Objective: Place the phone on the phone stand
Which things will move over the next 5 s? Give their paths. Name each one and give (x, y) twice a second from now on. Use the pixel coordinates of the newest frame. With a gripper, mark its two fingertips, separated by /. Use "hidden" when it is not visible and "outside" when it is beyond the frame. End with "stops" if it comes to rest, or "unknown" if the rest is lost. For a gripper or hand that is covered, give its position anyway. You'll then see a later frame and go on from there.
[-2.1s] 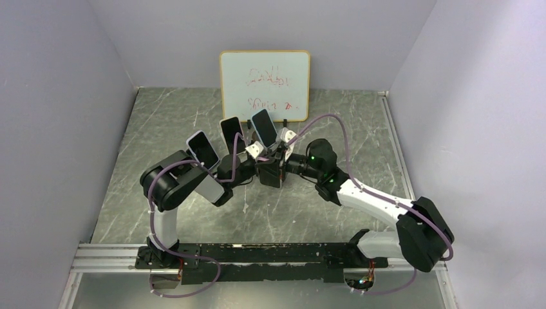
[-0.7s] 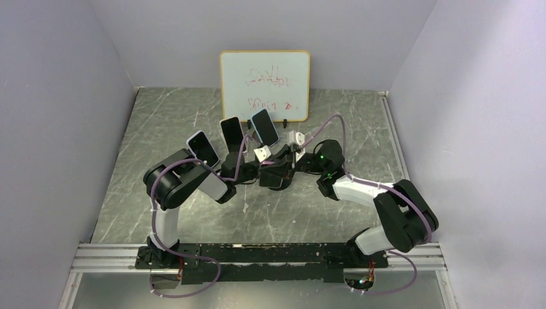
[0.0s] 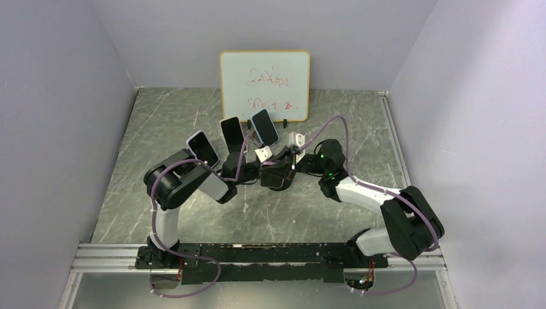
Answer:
black phone in purple case: (274, 174) (275, 173) (278, 170) (282, 166) (286, 163) (286, 162) (287, 162) (288, 159) (289, 156) stops
black round-base phone stand: (278, 176) (280, 176) (282, 172) (284, 168) (286, 165) (285, 164) (284, 163) (283, 161) (282, 158) stops
robot's left gripper: (286, 167)/(288, 170) (287, 165)/(288, 168) (294, 168)/(295, 172) (293, 154)/(294, 157) (283, 150)/(292, 165) (266, 148)/(278, 164) (251, 139)/(267, 154) (234, 138)/(254, 151) (234, 139)/(253, 152) stops
robot's right gripper: (260, 166)/(260, 164) (262, 183)/(261, 158) (298, 129)/(322, 111) (305, 139)/(329, 125) (306, 147)/(329, 136) (308, 149)/(330, 139) (295, 161)/(317, 150) (273, 164)/(298, 154) (273, 158)/(299, 150) (276, 154)/(303, 148) (284, 155)/(307, 144)

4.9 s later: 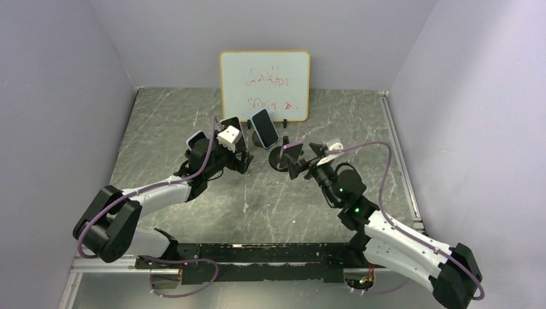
black phone in purple case: (291, 154) (290, 152) (290, 151) (289, 152) (289, 152) (290, 152) (291, 151) (293, 148) (293, 145) stops
black round-base phone stand: (282, 157) (281, 155) (280, 154) (280, 154) (281, 155) (281, 155) (281, 155) (288, 152) (293, 150) stops
robot's right gripper: (285, 154)/(309, 143) (273, 158)/(294, 144) (282, 153)/(305, 139) (278, 147)/(298, 132) (276, 147)/(296, 133) (278, 147)/(299, 136) (277, 145)/(295, 138) (285, 141)/(305, 136) (284, 133)/(306, 129) (283, 128)/(308, 124) (289, 120)/(314, 116)

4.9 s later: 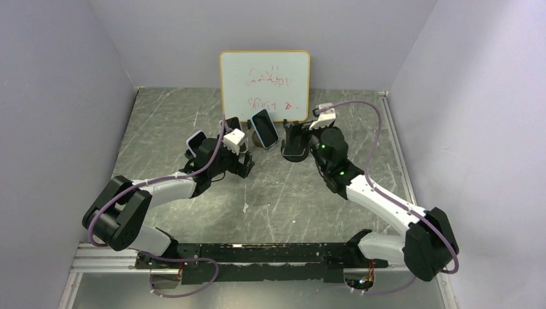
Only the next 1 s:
robot's left gripper: (236, 150)/(254, 162) (228, 141)/(248, 154) (204, 135)/(229, 143)
robot's right gripper: (286, 125)/(311, 120) (314, 114)/(340, 115) (339, 152)/(361, 165)

